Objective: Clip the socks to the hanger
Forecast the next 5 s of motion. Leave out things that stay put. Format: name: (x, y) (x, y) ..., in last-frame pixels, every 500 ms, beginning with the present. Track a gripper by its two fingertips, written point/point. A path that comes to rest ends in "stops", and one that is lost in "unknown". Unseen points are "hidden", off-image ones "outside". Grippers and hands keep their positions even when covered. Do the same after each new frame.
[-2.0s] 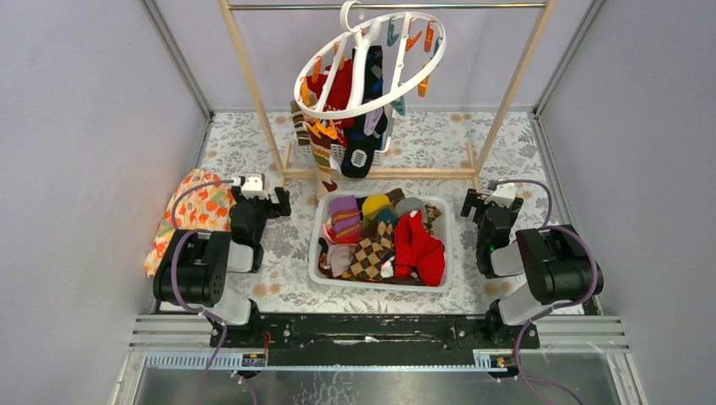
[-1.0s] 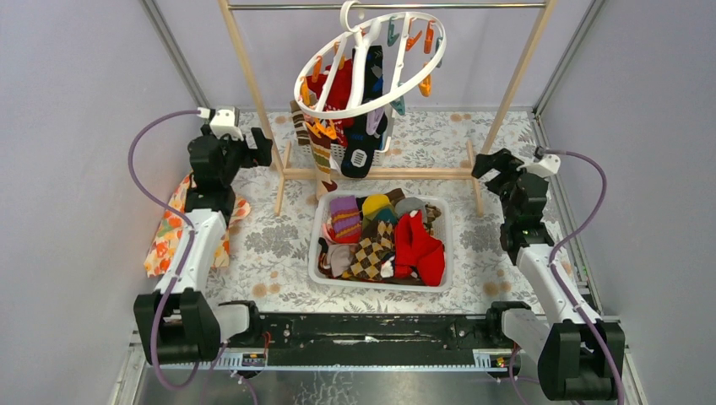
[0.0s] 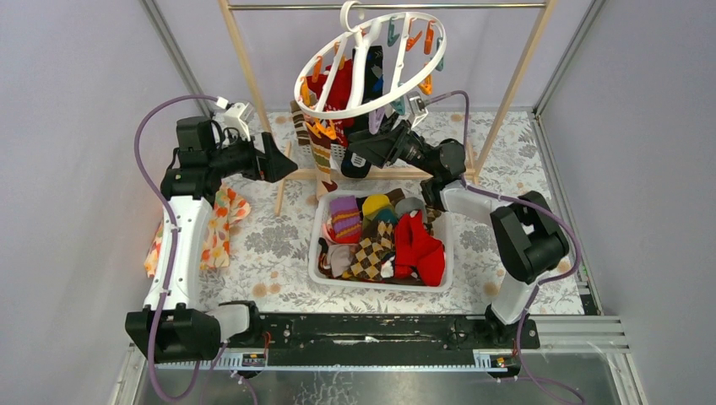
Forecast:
white round clip hanger: (370, 67) (370, 67) (370, 67) (370, 67) (370, 67) (370, 66) (366, 69) (359, 68) (353, 68) stops
robot's left gripper: (274, 159)/(297, 165) (277, 164)/(299, 171) (275, 162)/(298, 170) (275, 163)/(297, 171) (275, 161)/(297, 169) (272, 152)/(295, 158) (270, 136)/(292, 133) (280, 127)/(298, 123) (293, 123)/(308, 120) (295, 123)/(303, 120) (296, 118)/(299, 117)
robot's right gripper: (349, 145)/(348, 136) (330, 143)/(326, 136) (326, 138)/(323, 132) (332, 135)/(329, 127) (332, 133)/(329, 128) (328, 137)/(328, 135) (311, 135)/(313, 132) (300, 133)/(304, 130) (296, 133)/(300, 131) (295, 133)/(299, 131) (310, 170)/(337, 157)

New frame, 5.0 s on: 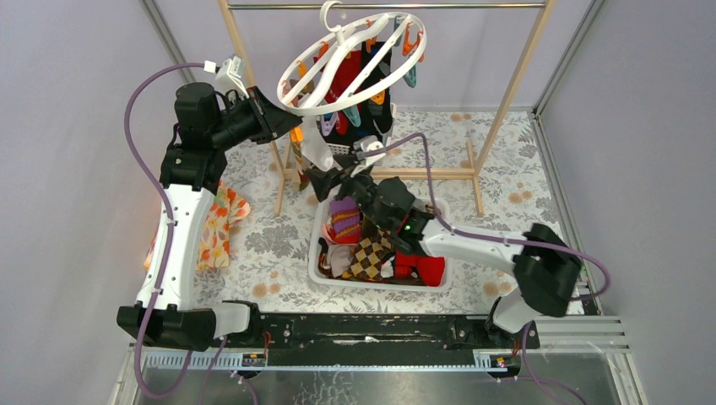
striped sock with maroon cuff: hidden hidden hidden hidden hidden hidden (325, 197) (358, 228) hidden (386, 225) (386, 225)
yellow sock: hidden hidden hidden hidden (364, 212) (353, 202) (337, 210) (394, 226) (402, 242) (413, 243) (414, 243)
navy patterned sock: hidden hidden hidden hidden hidden (325, 197) (283, 277) stops
robot's right gripper: (307, 169)/(333, 156) (359, 214)/(387, 204) (361, 214)/(385, 204) (372, 203)/(373, 202) (357, 190)/(357, 190) (344, 171)/(344, 171) (346, 162)/(346, 162) (394, 206)/(417, 198) (345, 238)/(358, 216) (322, 255)/(326, 234) (330, 241)/(330, 241)

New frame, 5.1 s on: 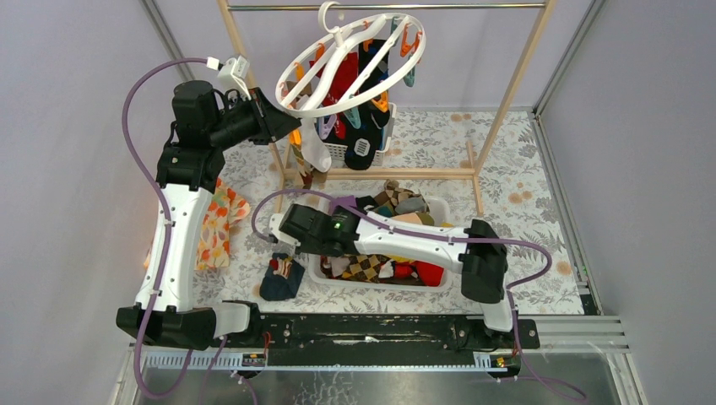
striped sock with maroon cuff: (386, 225) (359, 211) (373, 227) (373, 229) (361, 214) (351, 192) (349, 193) (323, 205) (323, 206) (324, 197) (324, 192)
robot's left gripper: (296, 121)/(299, 120) (296, 121)/(299, 121) (297, 121)/(299, 121) (297, 122)/(299, 122) (303, 126)/(306, 126) (312, 128)/(313, 128) (311, 127)/(313, 127) (308, 126)/(309, 125) stops
robot's right gripper: (328, 239)/(328, 239) (334, 180)/(334, 180) (361, 208)/(361, 208) (362, 209)/(362, 209) (340, 178)/(340, 178) (321, 152)/(321, 152) (325, 161)/(325, 161) (303, 174)/(303, 174) (306, 173)/(306, 173) (307, 161)/(307, 161) (308, 145)/(308, 145)

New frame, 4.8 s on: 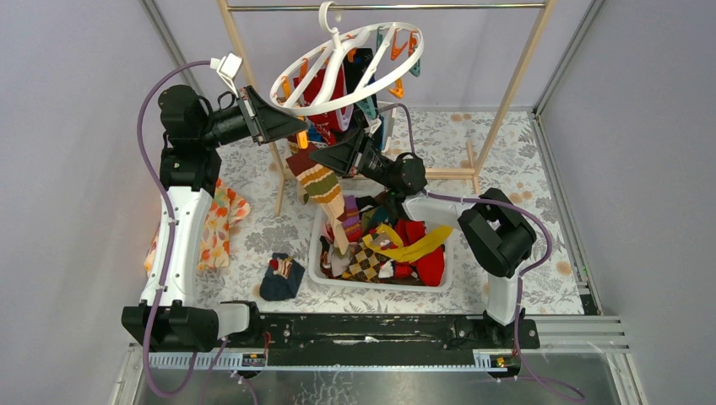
striped sock with maroon cuff: (323, 194) (324, 189) (324, 185) (324, 180) (325, 176) (328, 177) (329, 177) (328, 174) (328, 170) stops
robot's right gripper: (308, 154)/(308, 154) (309, 145)/(309, 145) (311, 155)/(311, 155) (314, 149)/(314, 149) (314, 145)/(314, 145) (316, 149)/(316, 149) (317, 146)/(317, 146) (318, 142)/(318, 142) (315, 132)/(315, 132) stops

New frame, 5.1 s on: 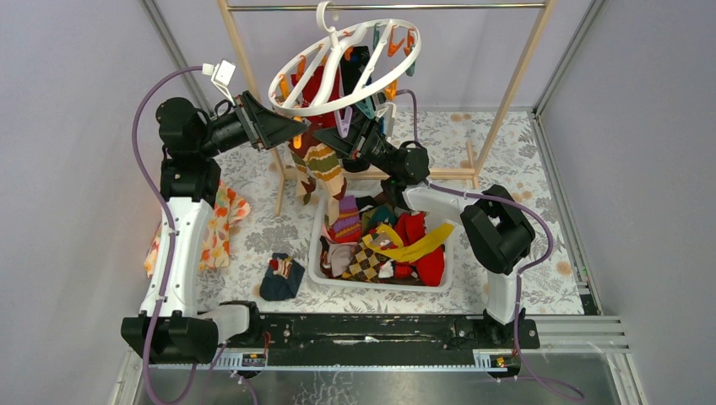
striped sock with maroon cuff: (326, 167) (323, 175) (335, 176) (333, 177) (325, 175) (319, 175) (316, 173) (316, 168) (305, 174) (302, 162) (301, 170)
robot's left gripper: (300, 123)/(306, 123) (301, 129)/(304, 130) (306, 141)/(310, 142) (320, 166)/(328, 170) (324, 165)/(324, 165) (318, 163)/(318, 163) (315, 163)/(315, 163) (306, 155)/(311, 156) (289, 140)/(308, 144) (293, 125)/(311, 127) (305, 121)/(326, 125)
robot's right gripper: (313, 132)/(310, 133) (324, 151)/(316, 152) (348, 148)/(342, 146) (327, 157)/(322, 154) (335, 157)/(333, 154) (347, 137)/(343, 134) (349, 124)/(343, 120) (348, 123)/(346, 122) (327, 126)/(331, 123) (313, 133)/(319, 131) (313, 133)/(319, 131)

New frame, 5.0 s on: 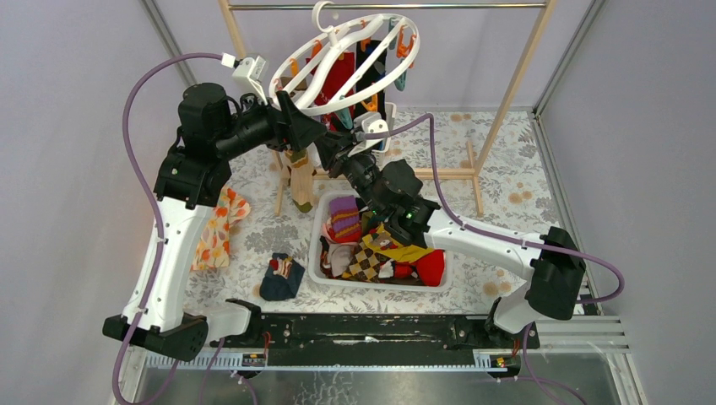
white round clip hanger: (345, 66) (358, 69) (362, 71) stops
yellow sock: (407, 243) (407, 243) (407, 243) (407, 243) (407, 243) (407, 243) (401, 245) (399, 240) (390, 234) (384, 244) (376, 240)
robot's left gripper: (306, 122)/(326, 125) (315, 117)/(332, 121) (325, 111)/(327, 111) (322, 107)/(324, 107) stops
robot's right gripper: (313, 134)/(319, 131) (314, 132)/(319, 129) (313, 131)/(318, 128) (304, 141)/(327, 128) (346, 163)/(369, 151) (364, 228)/(386, 216) (377, 231)/(377, 231) (368, 214)/(368, 214) (372, 197)/(372, 197) (353, 218)/(364, 211) (334, 242)/(345, 221)

